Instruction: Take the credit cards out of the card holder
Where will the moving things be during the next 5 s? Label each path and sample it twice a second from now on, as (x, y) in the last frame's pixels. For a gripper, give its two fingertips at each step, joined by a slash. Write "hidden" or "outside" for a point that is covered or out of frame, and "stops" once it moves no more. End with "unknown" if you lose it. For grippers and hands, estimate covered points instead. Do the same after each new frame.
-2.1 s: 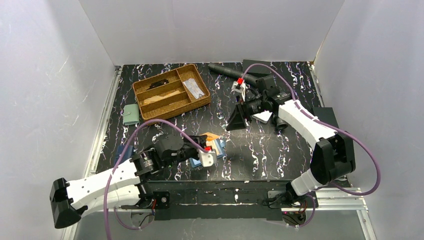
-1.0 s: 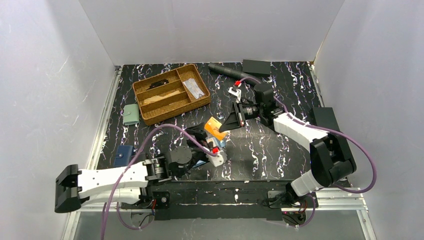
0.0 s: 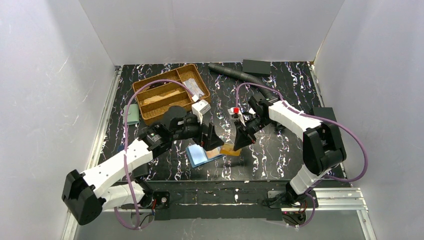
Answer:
plain orange card: (231, 151) (232, 153) (231, 153) (223, 146) (207, 129) (190, 97) (181, 85) (171, 81) (165, 86) (164, 90) (159, 95)
robot's left gripper: (212, 131)/(224, 142) (223, 141)/(229, 147) (227, 147)/(229, 150) (221, 151)/(221, 151) (198, 121)/(199, 121) (185, 91)/(185, 91) (170, 74)/(170, 74) (164, 80)/(164, 80) (161, 86)/(162, 86) (161, 91)/(161, 91) (159, 95)/(161, 94)
robot's right gripper: (233, 149)/(233, 149) (235, 152)/(235, 152) (234, 152)/(234, 152) (238, 155)/(234, 147) (251, 145)/(251, 130) (251, 132)/(253, 118) (248, 125)/(251, 110) (243, 114)/(248, 101) stops

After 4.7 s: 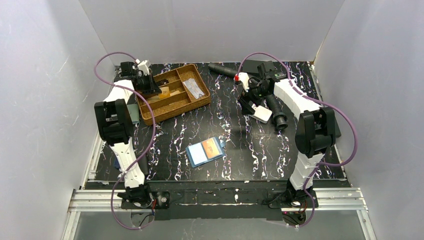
plain orange card: (163, 93) (155, 97) stops
robot's left gripper: (161, 91)/(161, 91) (158, 95)/(161, 94) (142, 82)/(153, 79) (138, 99)/(150, 88) (159, 122)/(169, 113) (169, 141)/(180, 138) (172, 149)/(182, 145) (175, 152)/(186, 148) (177, 154)/(189, 151) (180, 151)/(191, 151) (184, 155)/(193, 152)
robot's right gripper: (242, 114)/(248, 101) (242, 114)/(248, 101) (242, 114)/(247, 100) (243, 114)/(248, 100) (247, 119)/(250, 108) (255, 126)/(263, 113) (258, 128)/(267, 117) (254, 129)/(261, 117) (262, 134)/(269, 120) (273, 132)/(283, 121) (274, 133)/(282, 122)

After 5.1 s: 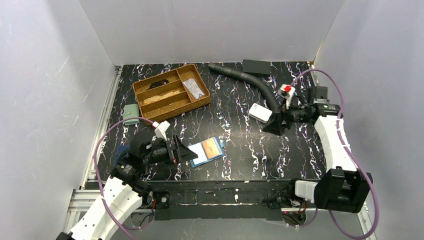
robot's left gripper: (188, 158)/(198, 155) (200, 157)/(212, 156) (198, 152)/(210, 148) (197, 151)/(206, 147) (199, 150)/(208, 146) (201, 150)/(209, 147) (202, 152)/(208, 149) (203, 152)/(208, 150) (204, 153)/(207, 151) stops
robot's right gripper: (262, 129)/(269, 118) (240, 135)/(245, 124) (222, 137)/(223, 136) (216, 138)/(218, 137) (214, 141)/(215, 141) (213, 143)/(215, 143) stops

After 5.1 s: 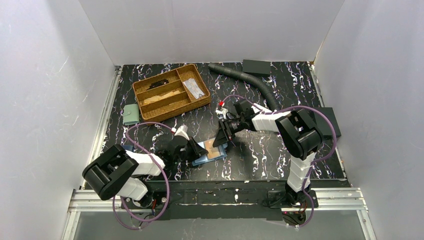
orange card with black stripe: (212, 149) (213, 148) (212, 147) (212, 147) (212, 147) (212, 147) (211, 147) (209, 148) (207, 149) (204, 150) (203, 151)
robot's right gripper: (213, 145)/(214, 145) (214, 145)/(216, 144) (215, 143)/(218, 142) (215, 143)/(216, 142) (215, 139)/(216, 139) (214, 142)/(214, 142) (215, 145)/(216, 144) (214, 149)/(215, 149) (212, 152)/(212, 152) (209, 151)/(209, 151) (208, 153)/(209, 152)

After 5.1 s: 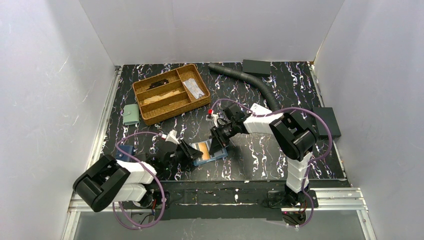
orange card with black stripe: (203, 151) (206, 147) (209, 145) (210, 142) (209, 140) (210, 140) (211, 143) (214, 144) (218, 143) (226, 140) (228, 139)
blue card holder: (208, 151) (208, 149) (211, 147) (210, 144) (208, 142) (210, 142) (212, 145) (215, 145) (217, 144) (224, 143) (226, 143)
robot's left gripper: (200, 154)/(202, 152) (203, 149)/(203, 149) (207, 147)/(208, 147) (208, 143)/(208, 143) (208, 142)/(208, 142) (208, 142)/(208, 142) (205, 146)/(206, 145) (203, 147)/(203, 147) (202, 149)/(202, 149) (204, 145)/(205, 144) (221, 139)/(222, 138)
robot's right gripper: (209, 153)/(210, 152) (214, 146)/(214, 145) (214, 143)/(215, 141) (213, 142)/(215, 141) (213, 141)/(213, 141) (213, 141)/(213, 141) (214, 145)/(214, 145) (216, 147)/(216, 147) (221, 143)/(221, 143) (227, 140)/(227, 140) (230, 140)/(230, 140)

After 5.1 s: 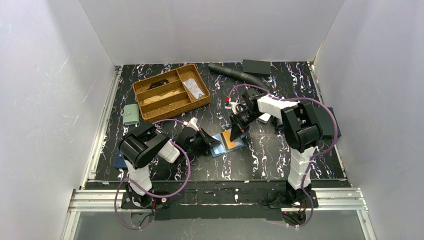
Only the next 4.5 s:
robot's left gripper: (219, 142)/(220, 141) (218, 141)/(218, 140) (206, 138)/(212, 136) (206, 143)/(215, 141) (229, 139)/(232, 139) (230, 141)/(230, 141) (217, 137)/(217, 137) (215, 140)/(215, 140) (222, 137)/(222, 137) (222, 134)/(222, 134)
robot's right gripper: (231, 140)/(231, 140) (237, 134)/(237, 134) (236, 134)/(236, 134) (235, 137)/(235, 137) (232, 138)/(232, 138) (233, 138)/(233, 138) (237, 135)/(234, 128) (231, 132)/(228, 132) (226, 134)/(225, 136) (224, 133)/(224, 133)

